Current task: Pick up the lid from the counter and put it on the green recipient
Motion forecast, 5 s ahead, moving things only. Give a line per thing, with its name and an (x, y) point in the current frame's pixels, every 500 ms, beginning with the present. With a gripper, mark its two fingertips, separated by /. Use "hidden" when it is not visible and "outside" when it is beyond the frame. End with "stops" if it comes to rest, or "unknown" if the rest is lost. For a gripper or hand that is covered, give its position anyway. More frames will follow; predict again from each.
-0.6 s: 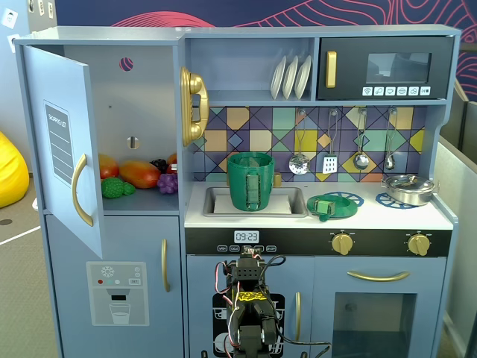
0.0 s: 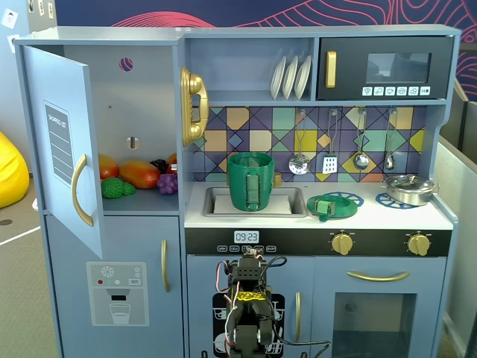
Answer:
green lid: (332, 207) (332, 207) (332, 207) (332, 207) (332, 207) (331, 206) (327, 188) (310, 151) (266, 142) (252, 150) (251, 155)
black robot gripper: (249, 268)/(253, 268) (272, 249)/(281, 251) (296, 230)/(309, 233) (319, 211)/(336, 215) (320, 206)/(339, 211) (319, 204)/(334, 208) (315, 187)/(326, 190) (299, 151)/(310, 153) (259, 143)/(271, 143) (246, 149)/(258, 149) (245, 153)/(259, 153)

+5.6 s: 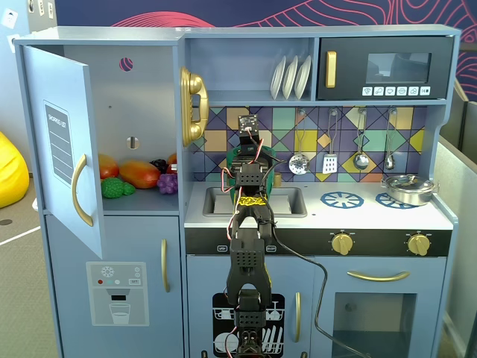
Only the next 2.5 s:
black robot gripper: (244, 154)/(262, 153) (243, 154)/(262, 153) (241, 154)/(262, 152) (245, 191)/(260, 190) (248, 229)/(258, 229) (251, 267)/(256, 267)

